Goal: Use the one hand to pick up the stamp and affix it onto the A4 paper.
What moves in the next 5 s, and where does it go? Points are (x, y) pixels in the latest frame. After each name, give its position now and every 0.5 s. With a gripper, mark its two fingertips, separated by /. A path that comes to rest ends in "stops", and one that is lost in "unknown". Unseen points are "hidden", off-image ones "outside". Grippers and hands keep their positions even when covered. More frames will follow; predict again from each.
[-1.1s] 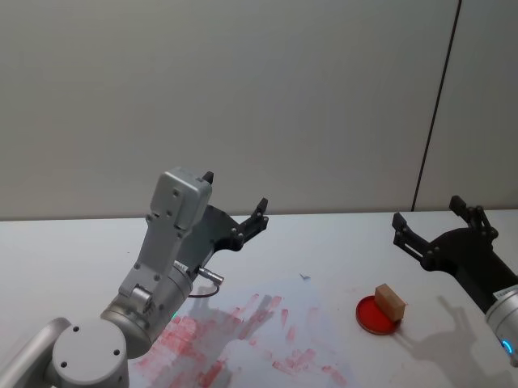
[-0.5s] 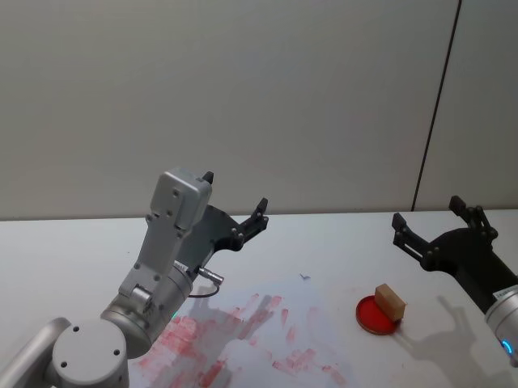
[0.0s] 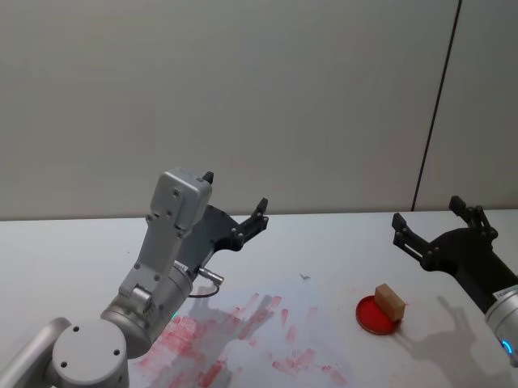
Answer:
wooden stamp: (389, 302) (389, 302) (389, 302) (389, 302) (389, 302) (389, 302) (386, 293) (383, 281) (379, 269) (334, 258) (303, 306)
robot's right gripper: (397, 228)/(451, 210) (405, 238)/(457, 221) (421, 284)/(472, 267) (411, 305)/(459, 285) (389, 315)/(433, 293) (375, 314)/(415, 294) (379, 309)/(400, 298) (385, 306)/(394, 301) (373, 275)/(383, 269) (331, 266)/(341, 260) (298, 314)/(307, 306)

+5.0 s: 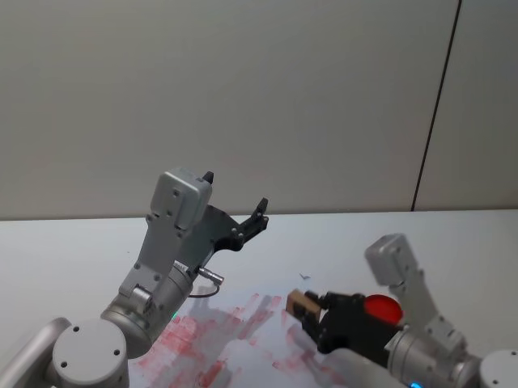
wooden stamp: (303, 306) (297, 313) (291, 319) (294, 314) (330, 264) (349, 272) (368, 280) (387, 288) (391, 296) (393, 302) (393, 302)
robot's right gripper: (298, 314)/(307, 306) (286, 341)/(294, 333) (282, 343)/(290, 336) (281, 320)/(290, 313) (327, 270)/(337, 266) (380, 275)/(390, 270) (383, 284)/(392, 279) (381, 295)/(390, 290) (381, 303)/(395, 295) (372, 310)/(405, 291) (369, 312)/(409, 290)

